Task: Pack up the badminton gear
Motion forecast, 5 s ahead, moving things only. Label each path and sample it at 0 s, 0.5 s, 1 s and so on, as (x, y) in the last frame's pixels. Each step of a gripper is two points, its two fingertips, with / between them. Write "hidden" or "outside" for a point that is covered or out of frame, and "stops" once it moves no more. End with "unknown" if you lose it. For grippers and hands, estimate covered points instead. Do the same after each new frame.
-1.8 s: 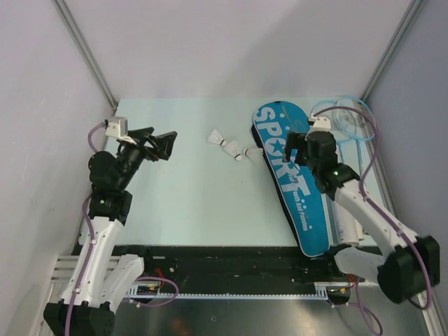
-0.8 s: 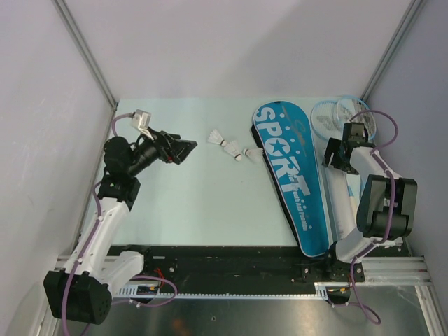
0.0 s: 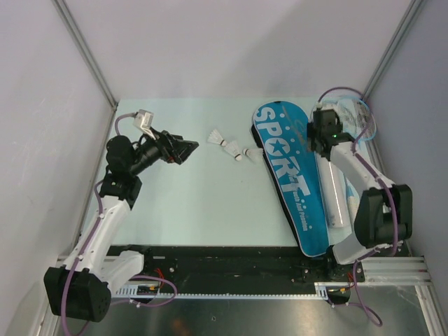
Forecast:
white shuttlecock tube: (331, 174) (284, 162) (237, 172) (215, 180) (206, 181) (202, 183) (202, 184) (187, 195) (186, 188) (187, 184) (191, 184)
clear round tube lid: hidden (279, 103) (256, 119) (242, 128) (237, 129) (234, 131) (233, 133) (218, 145) (221, 142) (225, 144) (231, 146)
robot's left gripper: (183, 137)/(197, 142) (185, 138)/(198, 142) (206, 146)/(221, 152) (200, 157)/(218, 167) (208, 169)/(219, 176) (206, 170)/(217, 177) (208, 171)/(219, 179) (207, 167)/(218, 173) (203, 163)/(215, 171) (211, 161)/(221, 173) (213, 163)/(223, 175)
robot's right gripper: (316, 147)/(333, 147) (284, 123)/(295, 130) (235, 146)/(245, 154) (224, 152)/(232, 161) (216, 153)/(223, 162) (234, 143)/(243, 149) (230, 143)/(235, 146) (211, 157)/(219, 160) (238, 146)/(249, 143) (233, 149)/(241, 144) (228, 155)/(229, 154)

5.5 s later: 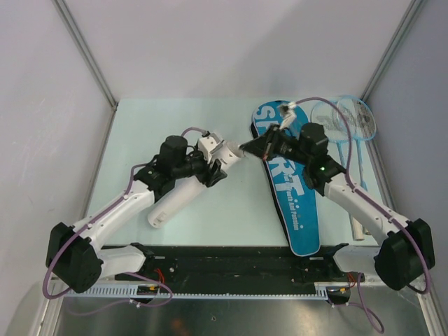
white shuttlecock tube: (194, 185) (180, 181) (170, 176) (169, 175) (171, 175) (172, 176) (176, 177) (188, 182) (196, 186) stops
clear round tube lid: (236, 148) (251, 163) (239, 202) (234, 213) stops
white shuttlecock: (253, 153) (253, 153) (253, 153) (253, 153) (253, 153) (252, 152) (258, 150) (262, 153) (252, 152) (237, 156) hidden
robot's left gripper: (217, 161)/(226, 174) (198, 151)/(211, 161) (177, 140)/(193, 148) (177, 141)/(193, 149) (179, 142)/(195, 150) (180, 141)/(197, 149) (185, 143)/(200, 152) (210, 157)/(220, 169) (217, 163)/(226, 176) (220, 165)/(228, 179) (221, 166)/(229, 180)
robot's right gripper: (241, 145)/(241, 145) (253, 156)/(253, 156) (235, 199)/(235, 199) (224, 208)/(238, 205) (254, 157)/(262, 163) (249, 148)/(251, 150) (255, 148)/(255, 148) (264, 150)/(264, 150) (250, 150)/(250, 150) (236, 157)/(239, 154) (221, 163)/(228, 155)

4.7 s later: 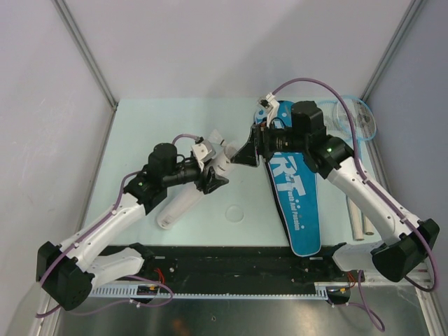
white shuttlecock tube: (197, 186) (196, 186) (187, 182) (167, 175) (165, 175) (164, 174) (164, 174) (165, 175) (168, 176) (173, 177) (178, 179)
white shuttlecock: hidden hidden (233, 150) (233, 150) (234, 151) (236, 153) (240, 156) (243, 156) (244, 152) (242, 145) (241, 139)
robot's left gripper: (221, 166)/(229, 180) (221, 166)/(229, 180) (202, 151)/(215, 162) (172, 140)/(189, 147) (169, 141)/(187, 147) (168, 140)/(186, 146) (168, 140)/(186, 146) (170, 141)/(187, 147) (172, 142)/(189, 148) (175, 143)/(192, 150) (186, 144)/(201, 152)
robot's right gripper: (231, 160)/(239, 152) (212, 169)/(219, 162) (241, 136)/(255, 135) (251, 141)/(267, 154) (225, 132)/(239, 142) (231, 146)/(238, 150) (237, 148)/(237, 148) (235, 145)/(243, 147) (233, 136)/(242, 132) (241, 151)/(241, 151) (249, 134)/(249, 134)

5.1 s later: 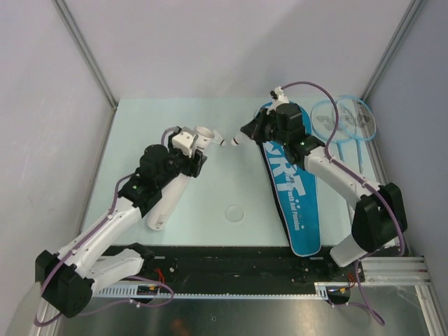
white shuttlecock tube: (179, 179) (187, 183) (189, 183) (189, 183) (187, 184) (165, 177) (159, 176) (153, 175) (152, 174) (155, 173) (159, 173)
white shuttlecock: (241, 138) (234, 135) (223, 141) (222, 141) (218, 143) (182, 126) (170, 125) (157, 123) (154, 122) (159, 122) (165, 123)
robot's left gripper: (191, 147)/(205, 156) (205, 155)/(217, 166) (208, 156)/(219, 168) (207, 156)/(219, 167) (205, 156)/(217, 168) (167, 142)/(185, 147) (146, 141)/(165, 142) (144, 140)/(164, 141) (146, 140)/(166, 141) (151, 139)/(170, 141) (156, 139)/(174, 142)
robot's right gripper: (243, 129)/(243, 129) (239, 120)/(239, 120) (219, 140)/(226, 137) (224, 140)/(225, 139) (219, 140)/(221, 139) (226, 108)/(244, 119) (210, 129)/(226, 140) (212, 135)/(230, 142) (212, 135)/(228, 139) (218, 147)/(235, 147) (225, 156)/(239, 153)

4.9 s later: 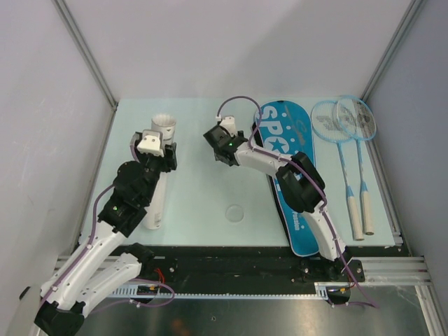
white shuttlecock tube: (158, 173) (162, 174) (184, 183) (192, 189) (190, 193) (186, 196) (178, 200) (175, 197) (171, 191) (162, 187) (160, 187)
white shuttlecock: (164, 123) (171, 124) (215, 145) (231, 157) (233, 165) hidden hidden hidden hidden hidden hidden
white shuttlecock: hidden hidden (258, 146) (251, 155) (239, 165) (229, 170) (219, 172) (218, 165) (211, 156) (195, 146) (192, 144)
robot's left gripper: (155, 139)/(174, 142) (161, 139)/(180, 144) (204, 154)/(215, 166) (214, 166)/(224, 180) (218, 171)/(225, 187) (217, 169)/(225, 186) (209, 170)/(218, 186) (207, 164)/(217, 179) (191, 156)/(205, 168) (169, 148)/(186, 156) (170, 148)/(187, 156)
robot's right gripper: (225, 153)/(240, 151) (236, 158)/(236, 158) (259, 148)/(259, 148) (261, 154)/(261, 154) (244, 167)/(244, 166) (227, 173)/(240, 163) (210, 174)/(226, 166) (222, 167)/(239, 158) (244, 170)/(266, 169) (224, 218)/(229, 215) (224, 216)/(224, 216)

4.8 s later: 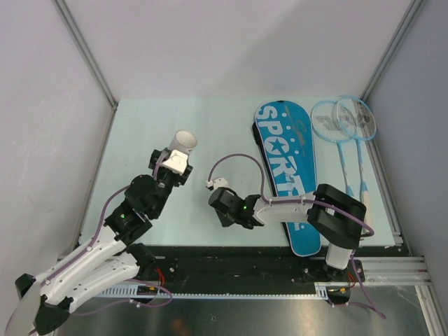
white shuttlecock tube: (157, 185) (165, 189) (176, 197) (178, 200) (178, 201) (176, 202) (172, 205) (167, 207) (167, 208) (171, 199) (167, 182)
clear round tube lid: hidden hidden (242, 171) (236, 174) (230, 175) (225, 177) (221, 179) (216, 181) (216, 183) (216, 168) (202, 137)
white shuttlecock: (186, 141) (202, 148) (220, 167) (225, 175) (225, 177) hidden hidden hidden hidden hidden hidden
robot's left gripper: (169, 148)/(186, 156) (186, 151)/(201, 163) (213, 167)/(222, 184) (218, 173)/(225, 190) (218, 174)/(225, 192) (218, 175)/(225, 193) (215, 177)/(222, 195) (210, 178)/(218, 196) (208, 178)/(216, 196) (205, 171)/(215, 187) (185, 150)/(198, 159)
robot's right gripper: (222, 218)/(223, 217) (229, 199)/(229, 199) (244, 177)/(244, 177) (230, 182)/(230, 182) (224, 183)/(224, 183) (222, 183)/(222, 183) (216, 185)/(216, 185) (207, 189)/(207, 189) (206, 181)/(206, 180) (214, 180)/(217, 173) (259, 176)/(277, 175)

